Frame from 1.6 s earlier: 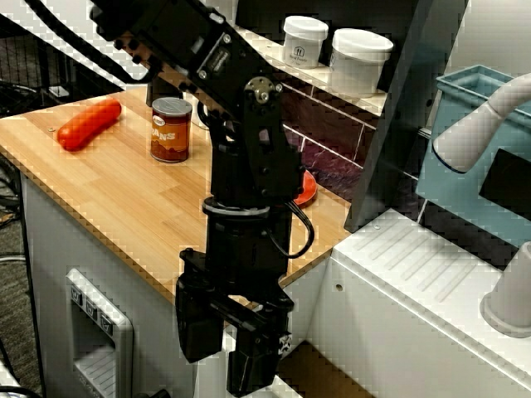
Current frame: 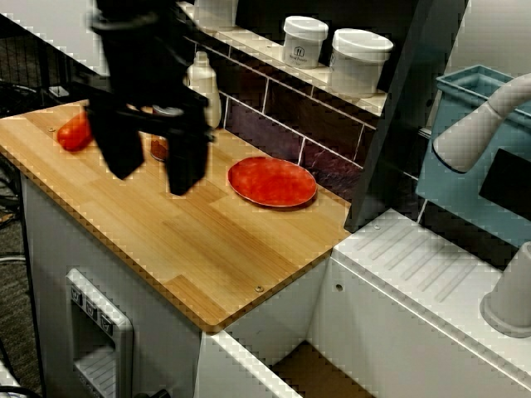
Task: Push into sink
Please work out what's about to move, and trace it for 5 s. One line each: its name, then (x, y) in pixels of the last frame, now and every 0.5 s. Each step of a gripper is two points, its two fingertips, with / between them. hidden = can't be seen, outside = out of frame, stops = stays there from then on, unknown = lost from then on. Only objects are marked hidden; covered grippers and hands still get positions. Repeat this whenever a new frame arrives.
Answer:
can of beans: (171, 130) (171, 130) (171, 130) (171, 130) (171, 130) (171, 130) (171, 130) (180, 136) (203, 154) (217, 165) (217, 165)
black robot gripper: (127, 175)/(184, 191) (114, 185)/(164, 198) (103, 178)/(146, 189) (96, 145)/(130, 152) (88, 112)/(114, 116) (94, 100)/(117, 102) (109, 101)/(135, 104) (126, 124)/(151, 124) (146, 169)/(170, 168) (143, 172)/(169, 171) (123, 137)/(149, 133)

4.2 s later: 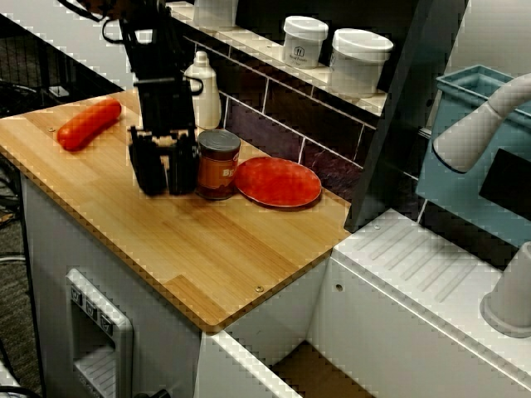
can of beans: (217, 165) (217, 165) (217, 165) (218, 166) (224, 172) (237, 184) (280, 220) (297, 235) stops
black robot gripper: (155, 192)/(180, 193) (135, 158)/(161, 156) (130, 132)/(157, 130) (149, 124)/(175, 127) (167, 141)/(193, 145) (187, 167)/(214, 170) (215, 225)/(246, 222) (224, 235)/(255, 233) (219, 214)/(251, 216) (214, 193)/(247, 199) (212, 180)/(244, 189)

